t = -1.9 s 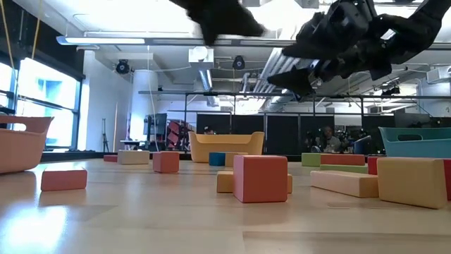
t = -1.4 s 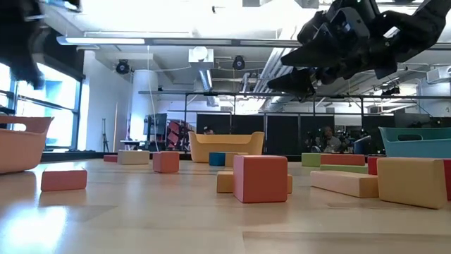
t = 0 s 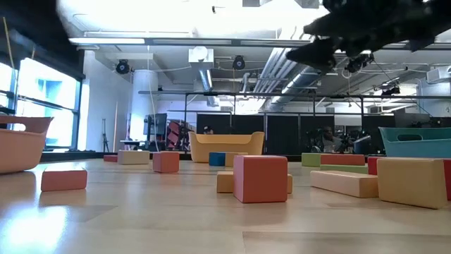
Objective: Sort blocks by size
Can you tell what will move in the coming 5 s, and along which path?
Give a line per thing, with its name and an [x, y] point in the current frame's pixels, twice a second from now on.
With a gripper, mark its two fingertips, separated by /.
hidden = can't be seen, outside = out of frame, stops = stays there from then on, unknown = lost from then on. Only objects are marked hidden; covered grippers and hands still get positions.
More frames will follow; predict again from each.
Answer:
long red block: [342, 160] [342, 160] [342, 160] [342, 160] [342, 160] [347, 130] [364, 109] [429, 126] [441, 132] [439, 136] [437, 139]
flat green block: [345, 170] [345, 170] [345, 170] [345, 170] [345, 170] [350, 171] [354, 171] stops
robot's left gripper: [86, 65]/[87, 56] [159, 47]/[169, 45] [273, 74]/[282, 67] [261, 89]/[267, 85] [228, 69]/[231, 56] [225, 69]/[228, 56] [223, 73]/[227, 61] stops
robot's right gripper: [305, 33]/[288, 57] [361, 79]/[344, 94] [330, 99]/[329, 104] [316, 117]/[318, 120] [327, 155]/[330, 156] [338, 167]/[339, 167] [372, 108]/[371, 109] [449, 133]/[450, 131] [440, 134]/[445, 130] [430, 77]/[426, 85] outside

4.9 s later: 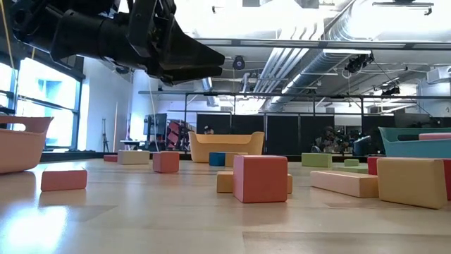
robot's left gripper: [223, 72]/[225, 62] [224, 72]/[226, 65] [224, 72]/[226, 66] [224, 73]/[225, 67] [224, 74]/[225, 67] [224, 73]/[225, 65] [224, 73]/[225, 66] [225, 73]/[225, 65] [225, 73]/[226, 65] [231, 54]/[232, 46] outside
robot's right gripper: outside outside outside outside outside outside outside outside outside outside [372, 9]/[363, 20]

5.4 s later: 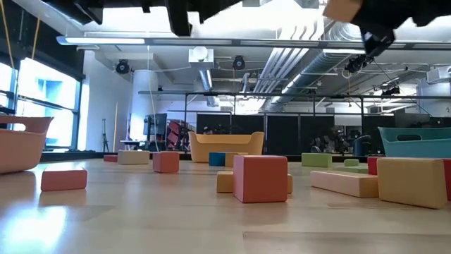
orange block: [343, 7] [320, 1] [311, 4] [311, 9] [307, 13] [307, 14] [305, 20] [306, 25] [305, 32] [235, 16] [76, 89]
robot's left gripper: outside outside outside outside/[309, 20] [307, 2]/[311, 34] outside/[316, 26] [311, 12]/[313, 33] [312, 15]/[313, 28] [311, 20]/[312, 29] [237, 13]/[239, 17] [47, 92]/[47, 91]
robot's right gripper: outside/[331, 6] outside outside/[300, 6] outside/[295, 13] outside/[295, 15] [302, 4]/[291, 23] [299, 15]/[290, 32] [299, 17]/[290, 34] [300, 33]/[287, 63] [303, 77]/[294, 99] [302, 74]/[292, 95]

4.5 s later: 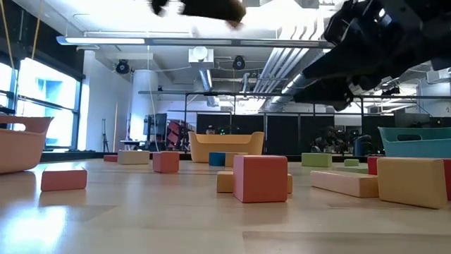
orange block: [235, 16] [76, 89] hidden hidden hidden hidden hidden hidden hidden hidden hidden
flat green block: [354, 171] [354, 171] [354, 171] [354, 171] [354, 171] [354, 171] [354, 171] [356, 171] [346, 168] [285, 113] [237, 106]
robot's left gripper: [237, 13]/[239, 17] [47, 92]/[47, 91] outside outside/[0, 106] outside [253, 69]/[258, 63] [310, 80]/[324, 69] [215, 52]/[227, 55] [197, 74]/[209, 79] [209, 101]/[217, 97] [210, 90]/[218, 83]
robot's right gripper: [303, 77]/[294, 99] [302, 74]/[292, 95] [303, 76]/[293, 96] [302, 73]/[292, 94] [301, 69]/[290, 89] [344, 58]/[320, 74] [398, 123]/[364, 125] [369, 179]/[348, 172] [358, 183]/[346, 180] [284, 107]/[281, 109] [230, 101]/[233, 103]

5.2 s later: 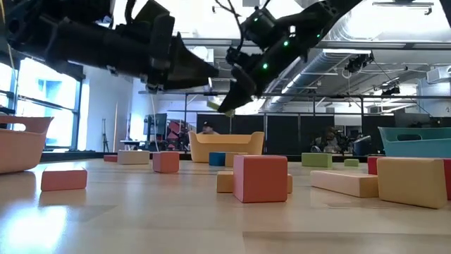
flat green block: [221, 109] [222, 92] [224, 131] hidden hidden hidden hidden hidden hidden hidden hidden
robot's left gripper: [210, 82]/[219, 75] [203, 74]/[214, 73] [197, 85]/[208, 84] [203, 82]/[213, 79] [201, 77]/[212, 72] [200, 77]/[211, 73] [167, 103]/[178, 98] [123, 130]/[133, 129] [111, 140]/[121, 143] [123, 133]/[133, 135] [120, 150]/[132, 154]
robot's right gripper: [221, 110]/[224, 110] [222, 94]/[225, 95] [224, 131]/[227, 132] [237, 143]/[240, 142] [240, 92]/[243, 94] [290, 76]/[291, 78] [309, 106]/[307, 107] [294, 104]/[294, 106] [291, 128]/[288, 130] stops

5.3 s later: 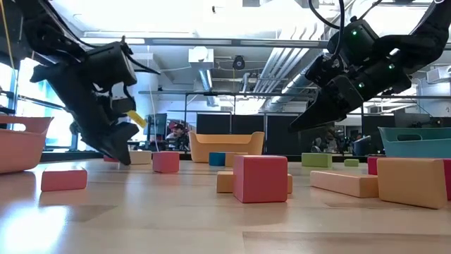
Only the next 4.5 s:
beige block: [135, 157] [140, 157] [147, 157] [165, 146] [199, 77] [242, 19] [260, 9] [260, 12] [303, 40] [408, 99]
robot's left gripper: [116, 160]/[127, 165] [129, 158]/[139, 162] [136, 158]/[141, 160] [146, 155]/[149, 156] [194, 93]/[195, 91] [235, 19]/[235, 16] [258, 21]/[259, 19] [257, 24]/[259, 20] [248, 70]/[253, 68] [246, 72]/[252, 69]
robot's right gripper: [291, 128]/[288, 131] [291, 128]/[288, 131] [291, 128]/[288, 132] [291, 127]/[288, 132] [280, 90]/[274, 97] outside/[267, 13] outside/[268, 3] outside/[260, 1] [292, 15]/[290, 21] [405, 93]/[410, 98]

